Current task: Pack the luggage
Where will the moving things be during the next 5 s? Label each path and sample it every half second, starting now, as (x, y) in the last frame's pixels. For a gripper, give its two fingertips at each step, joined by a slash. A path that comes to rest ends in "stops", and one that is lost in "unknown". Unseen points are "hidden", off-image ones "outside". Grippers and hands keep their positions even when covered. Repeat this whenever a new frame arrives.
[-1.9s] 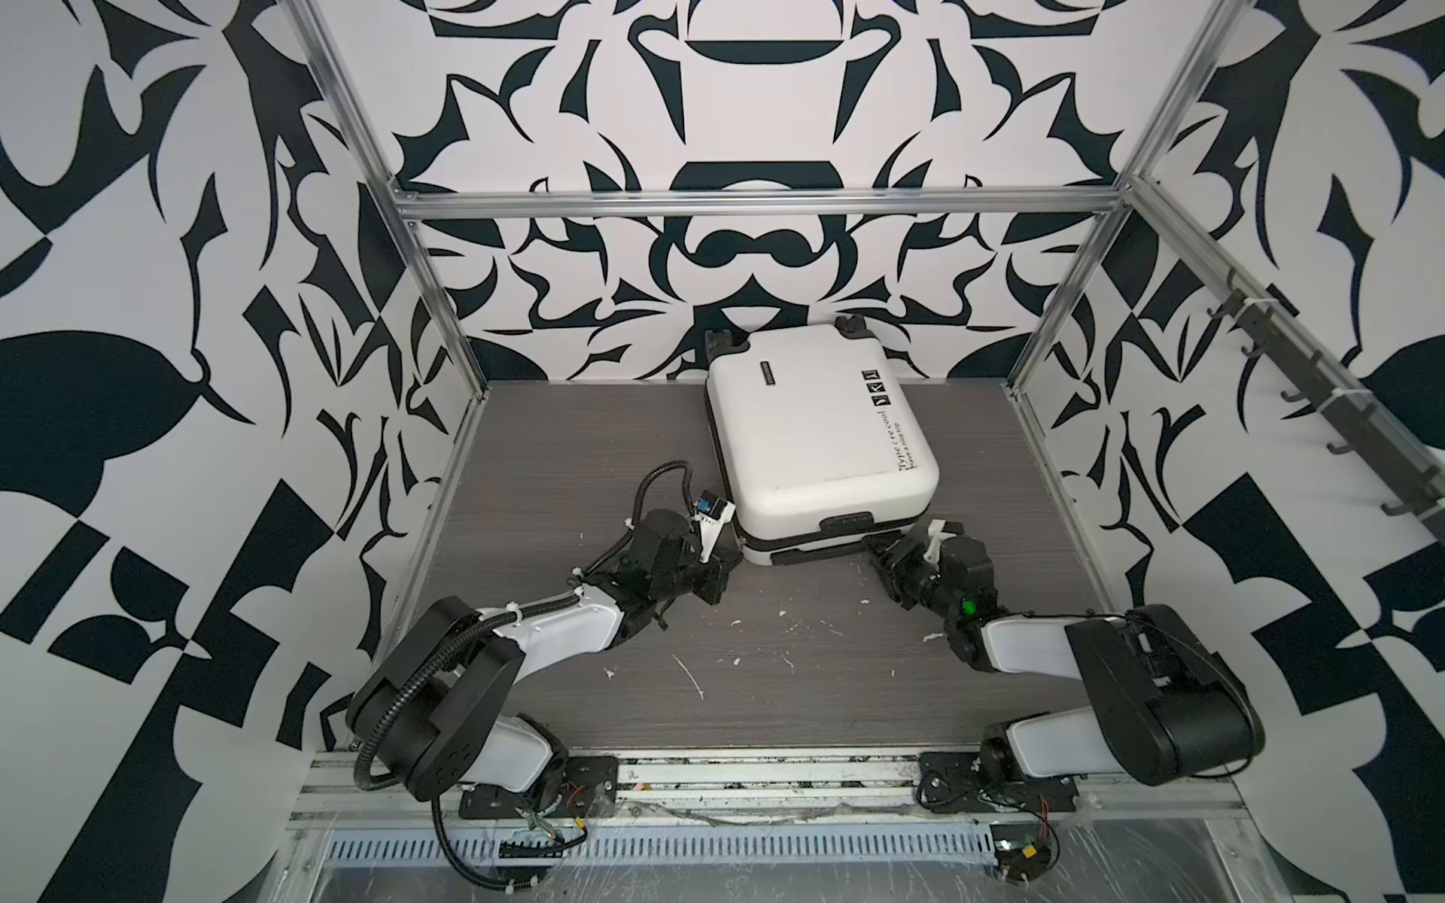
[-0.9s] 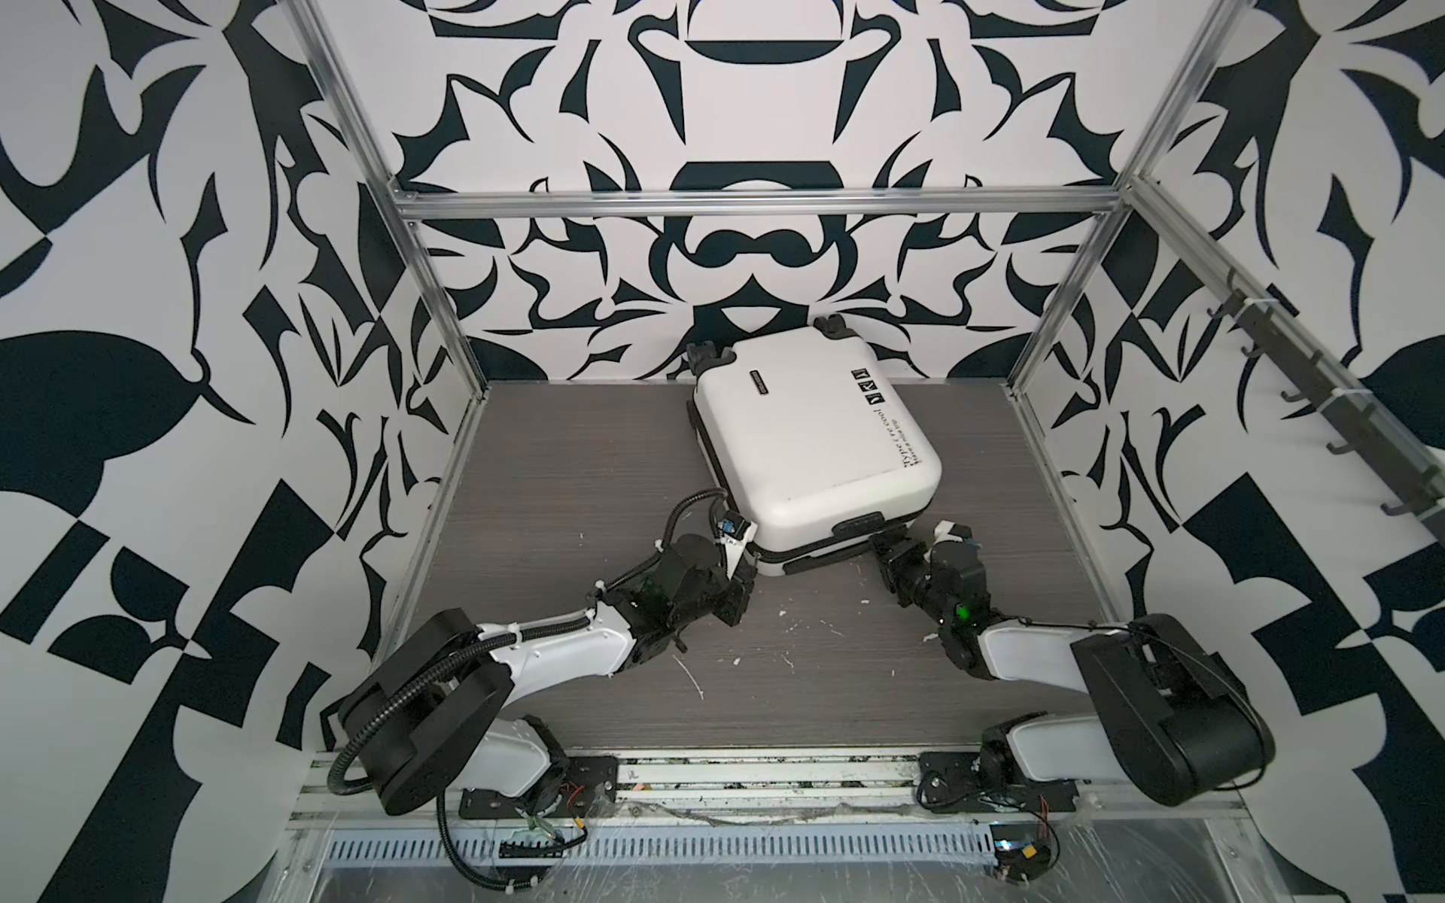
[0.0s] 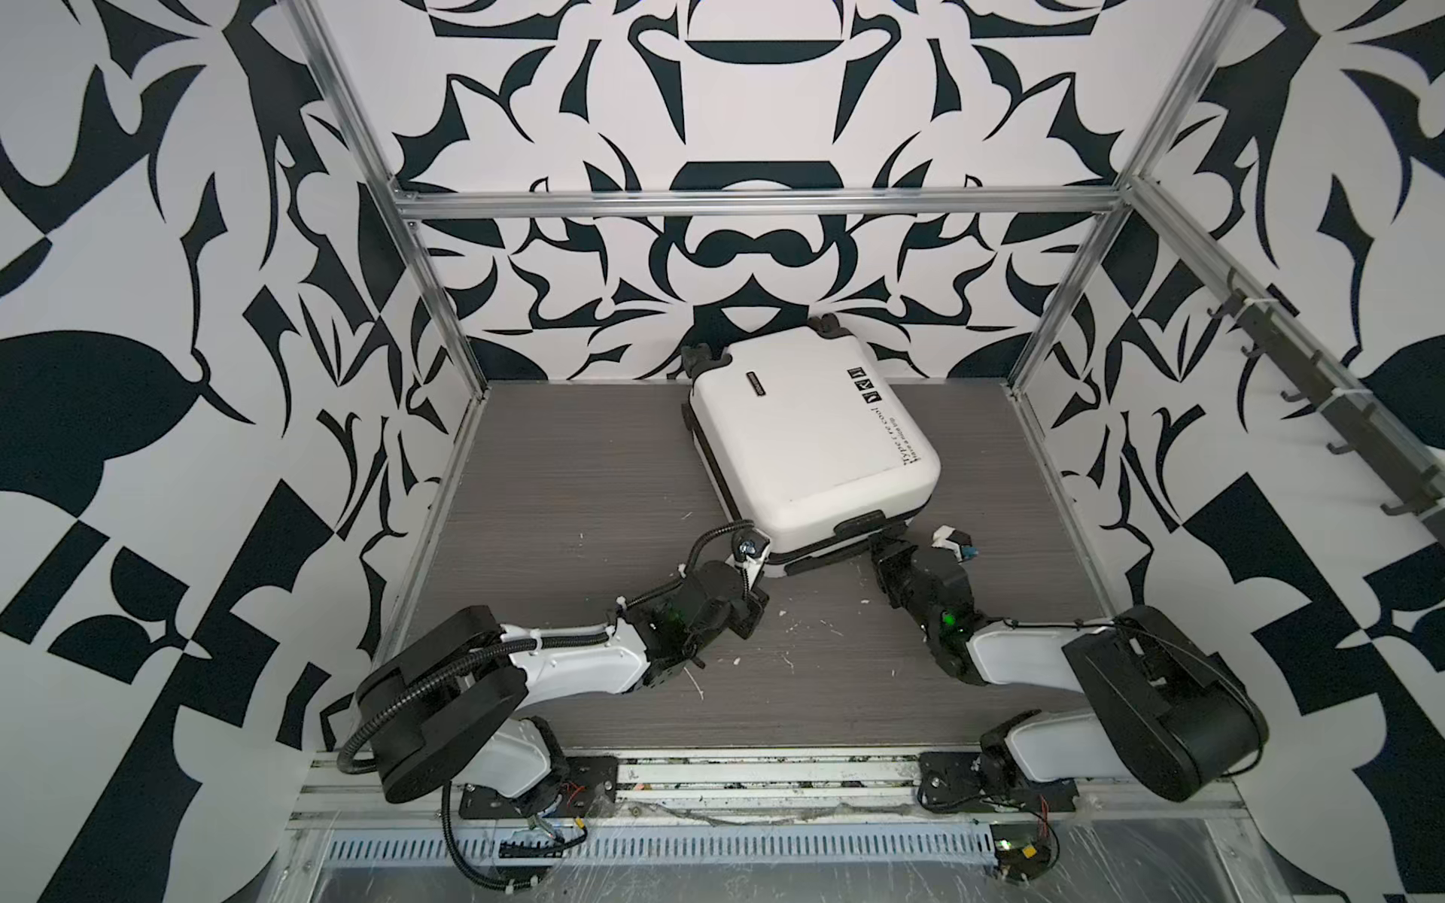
white hard-shell suitcase: (808, 445) (797, 445) (790, 447) (788, 448) (775, 453) (750, 457) (751, 461) (757, 465) (759, 467) (757, 468) (743, 475)
robot's left gripper: (763, 574)/(763, 574) (782, 582)/(782, 582) (800, 580)/(800, 580) (817, 572)/(817, 572) (818, 569)/(818, 569) (810, 565)/(810, 565) (809, 564)/(809, 564) (828, 571)/(828, 571) stops
robot's right gripper: (871, 538)/(873, 545) (868, 537)/(870, 544) (865, 537)/(867, 543) (864, 538)/(866, 544) (851, 544)/(853, 550) (823, 549)/(826, 554) (814, 552)/(820, 562) (854, 552)/(872, 576) (918, 508)/(931, 540) (883, 475)/(889, 500) (865, 494)/(871, 516)

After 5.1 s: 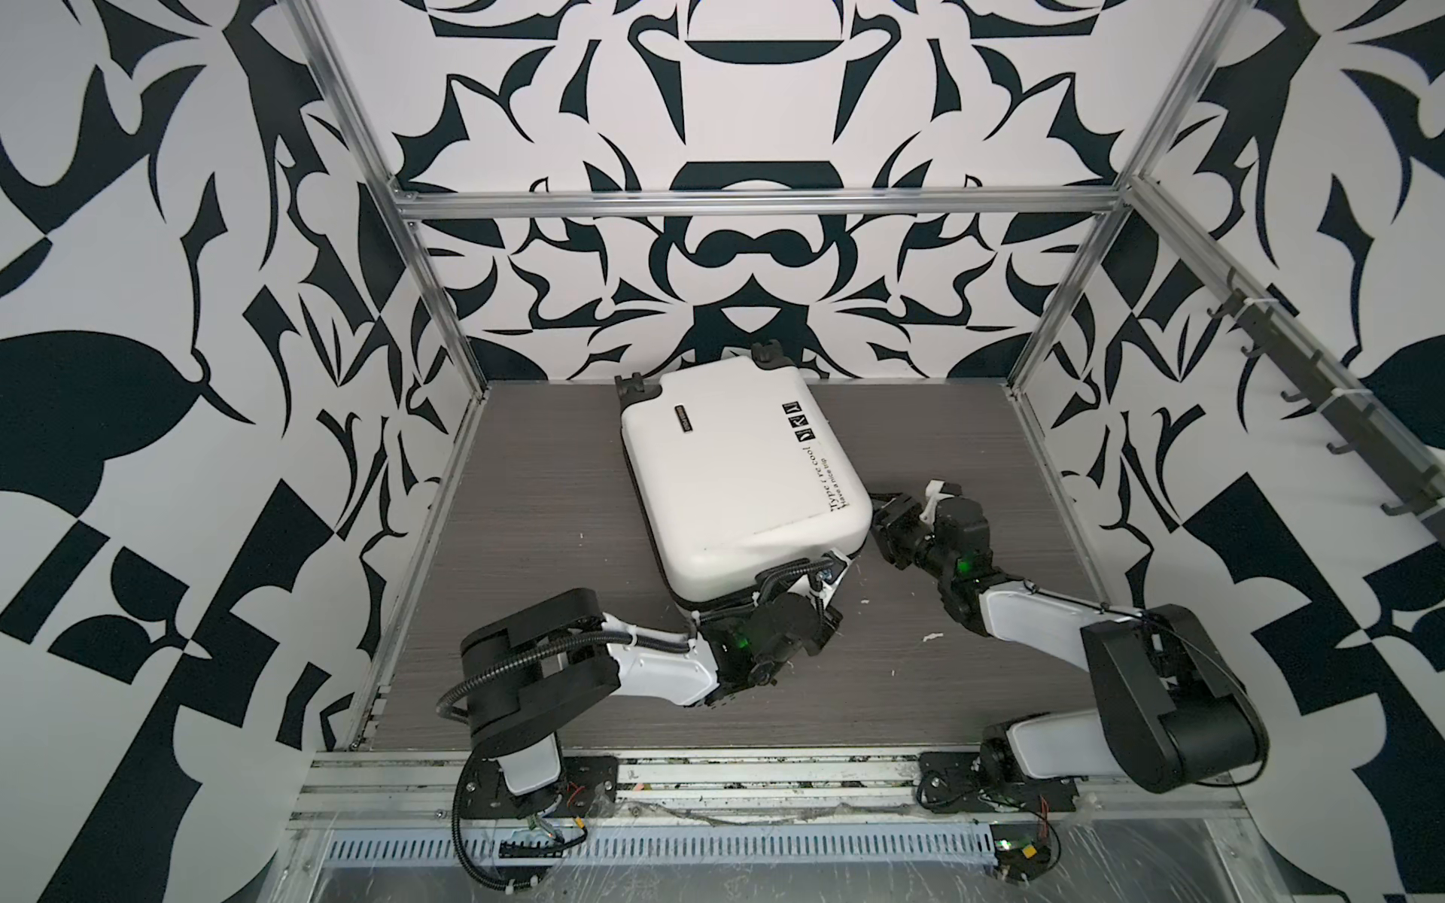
white hard-shell suitcase: (741, 476) (729, 479) (731, 479) (733, 476) (730, 474) (724, 474) (722, 474) (722, 474) (745, 464) (770, 455) (788, 451)
robot's left gripper: (833, 580)/(833, 580) (849, 573)/(849, 573) (856, 564)/(856, 564) (860, 558)/(860, 558) (839, 559)/(875, 588) (815, 548)/(875, 588) (661, 513)/(726, 521) (569, 500)/(622, 477) (587, 479)/(628, 455) (644, 428)/(683, 409) (646, 458)/(688, 441)
robot's right gripper: (860, 498)/(866, 519) (846, 506)/(853, 527) (848, 515)/(855, 536) (850, 517)/(859, 537) (847, 522)/(860, 544) (850, 528)/(874, 551) (861, 546)/(893, 560) (865, 551)/(898, 565) (863, 553)/(895, 567) (876, 562)/(910, 576) (900, 567)/(926, 585)

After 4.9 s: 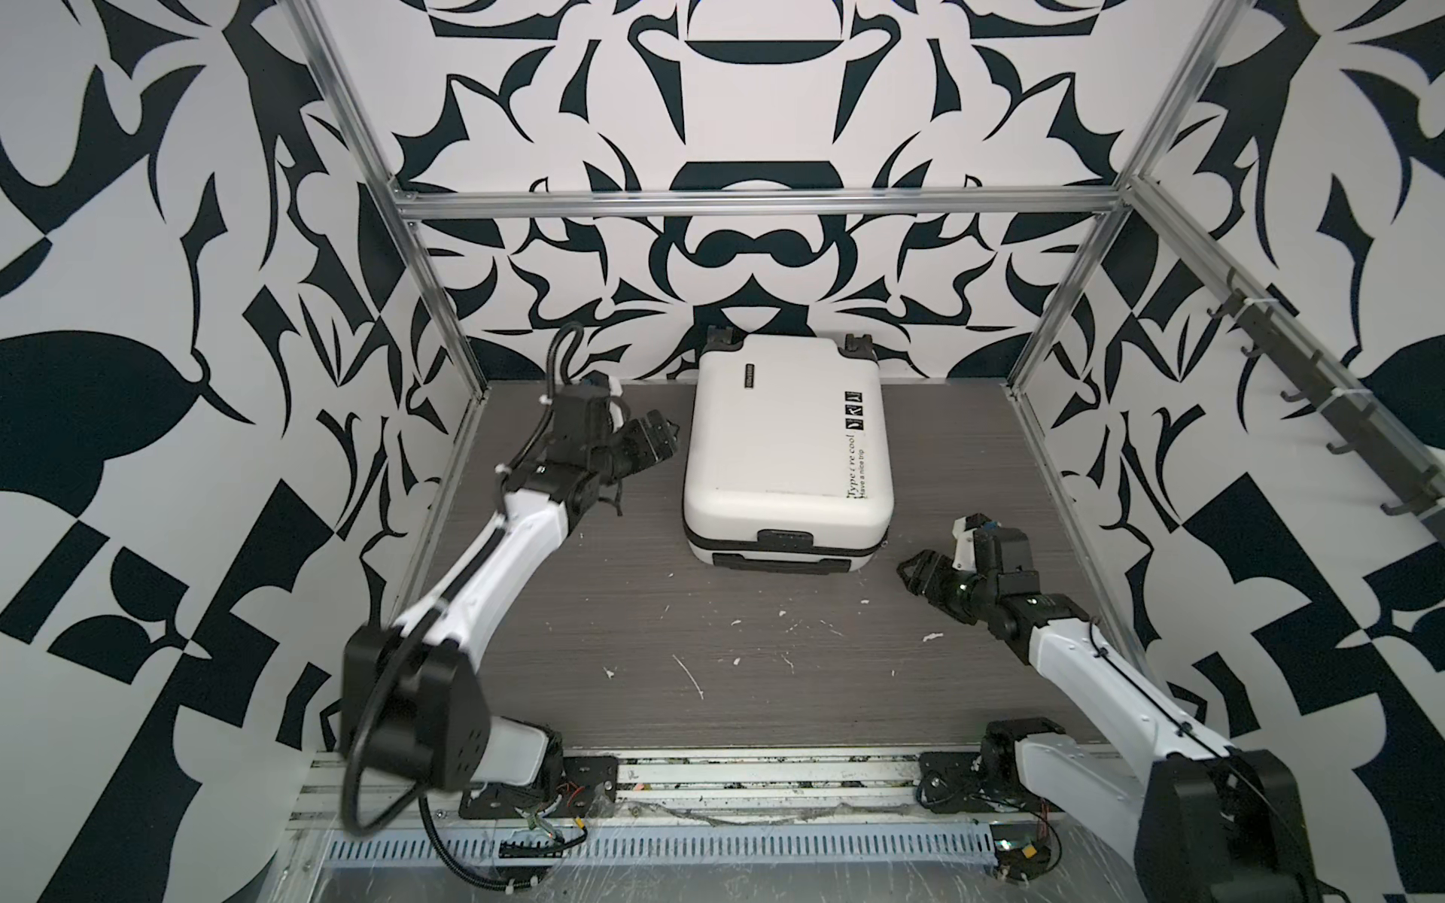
white hard-shell suitcase: (788, 451) (787, 451) (778, 450) (755, 444) stops
robot's left gripper: (642, 447)/(683, 429) (709, 616)/(754, 605) (732, 604)/(769, 580) (718, 587)/(749, 558) (714, 579)/(738, 552) (715, 577)/(728, 556) (717, 552)/(726, 534) stops
robot's right gripper: (899, 568)/(926, 585) (888, 549)/(910, 571) (861, 552)/(885, 572) (815, 561)/(841, 575) (830, 550)/(857, 560) (859, 557)/(889, 564) (849, 563)/(878, 562) (823, 567)/(841, 561) (808, 565)/(830, 557) (804, 557)/(818, 553) (815, 553)/(815, 553)

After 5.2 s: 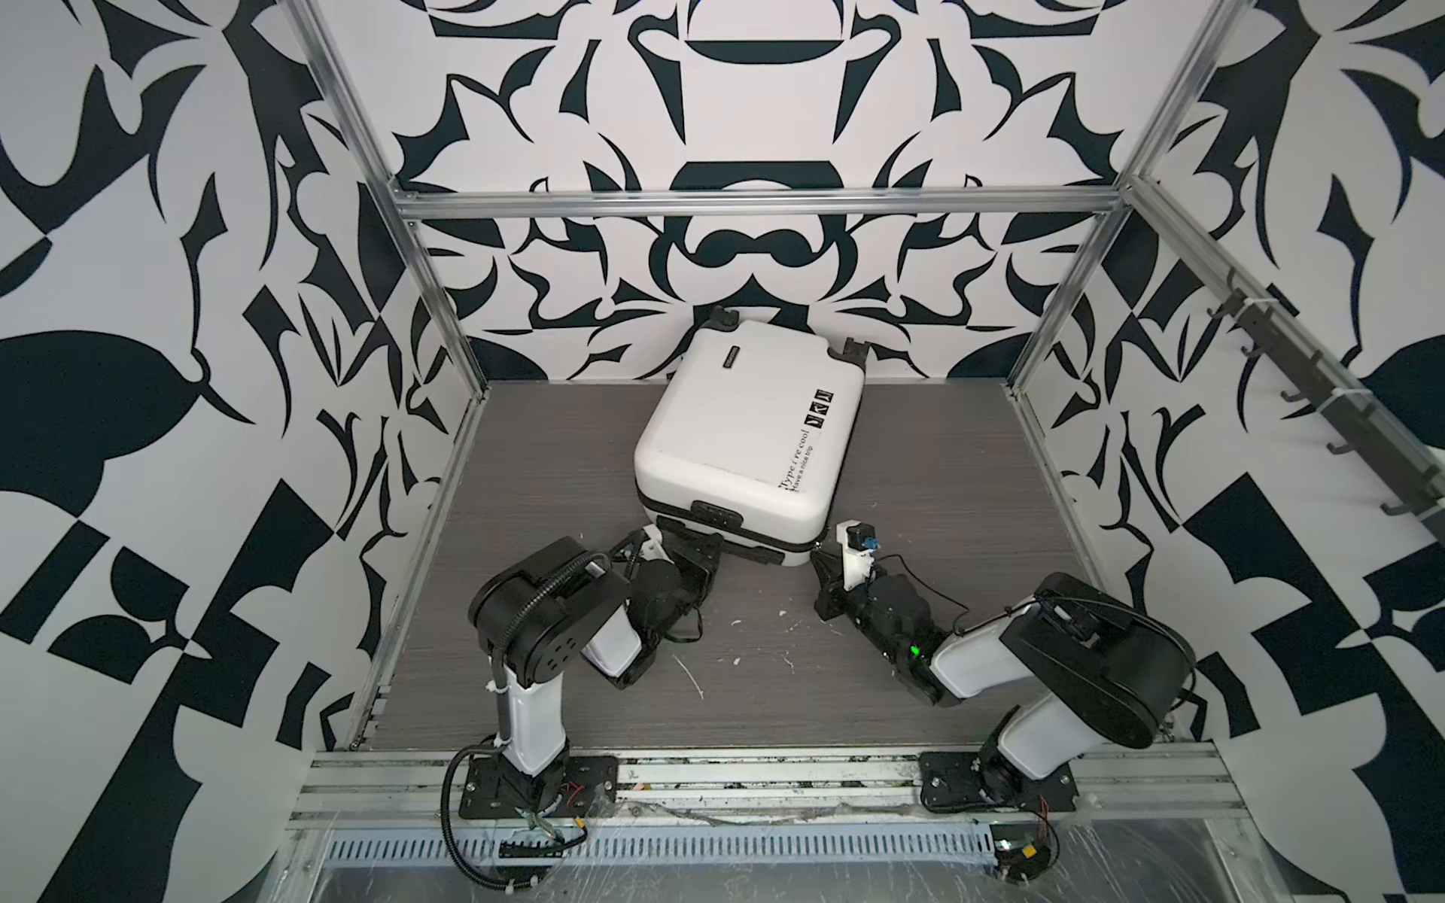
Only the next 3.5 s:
robot's left gripper: (716, 543)/(718, 537) (718, 545)/(720, 538) (717, 545)/(719, 539) (705, 561)/(727, 526) (635, 496)/(693, 487) (547, 437)/(614, 437) (516, 540)/(572, 528) (538, 510)/(593, 504)
robot's right gripper: (815, 553)/(815, 553) (829, 549)/(829, 549) (834, 543)/(847, 540) (865, 534)/(897, 529) (902, 510)/(957, 515) (932, 454)/(995, 460) (924, 528)/(980, 533) (919, 518)/(975, 523)

